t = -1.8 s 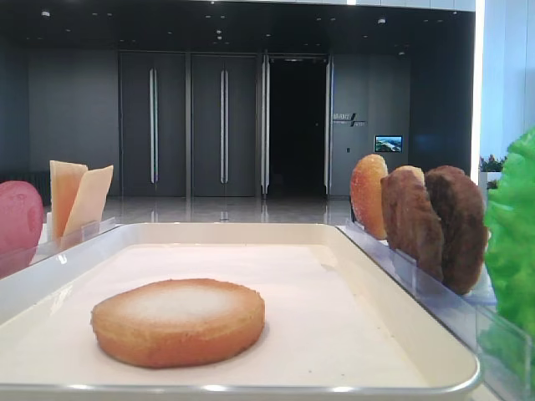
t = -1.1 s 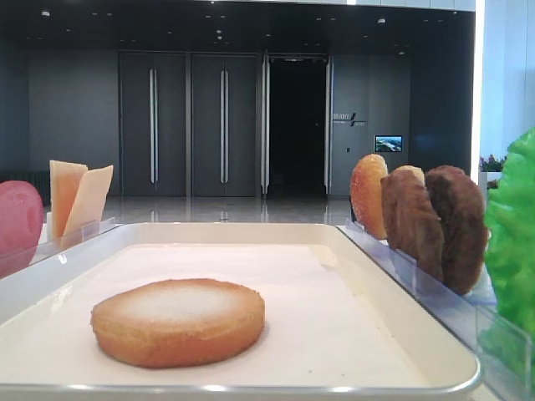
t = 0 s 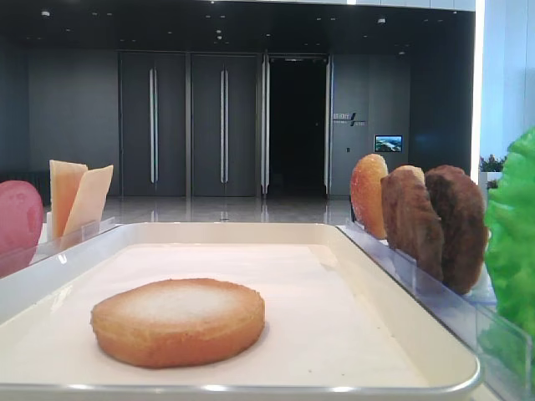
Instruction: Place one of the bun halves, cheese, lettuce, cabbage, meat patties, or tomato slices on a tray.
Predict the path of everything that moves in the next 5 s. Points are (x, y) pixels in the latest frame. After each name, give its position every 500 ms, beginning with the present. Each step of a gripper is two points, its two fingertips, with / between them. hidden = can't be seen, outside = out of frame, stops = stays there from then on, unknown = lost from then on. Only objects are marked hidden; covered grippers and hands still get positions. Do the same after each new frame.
green lettuce leaf: (522, 234) (522, 234) (522, 234) (522, 234) (522, 234) (522, 234) (522, 234) (522, 234) (521, 234) (523, 207) (507, 128)
robot's right gripper: outside outside outside outside outside (531, 84)/outside outside outside outside outside outside

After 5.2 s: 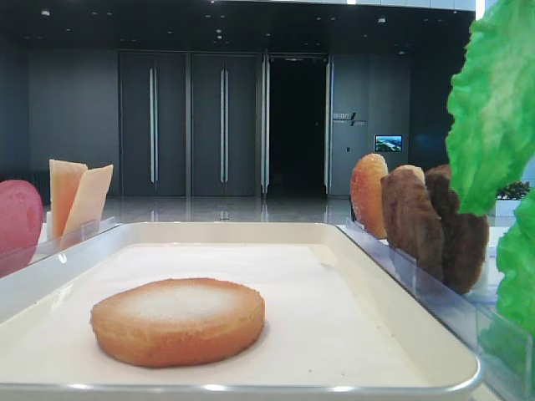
green lettuce leaf: (498, 96) (345, 72) (192, 48) (111, 104) (117, 182) (115, 207) (118, 232) (145, 252) (157, 254) (166, 266) (184, 297)
robot's right gripper: outside outside outside outside (122, 79)/(132, 89) (115, 113)/(124, 123) (122, 131)/(132, 141) (157, 168)/(167, 176) (171, 177)/(181, 184) (173, 181)/(194, 196) (179, 188)/(253, 233)

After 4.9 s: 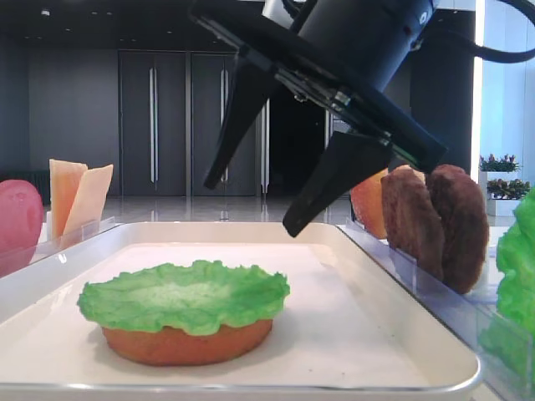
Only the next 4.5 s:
robot's right gripper: (179, 188)/(250, 231) (207, 188)/(283, 229) (249, 95)/(324, 132) outside (473, 1)/outside outside outside stops

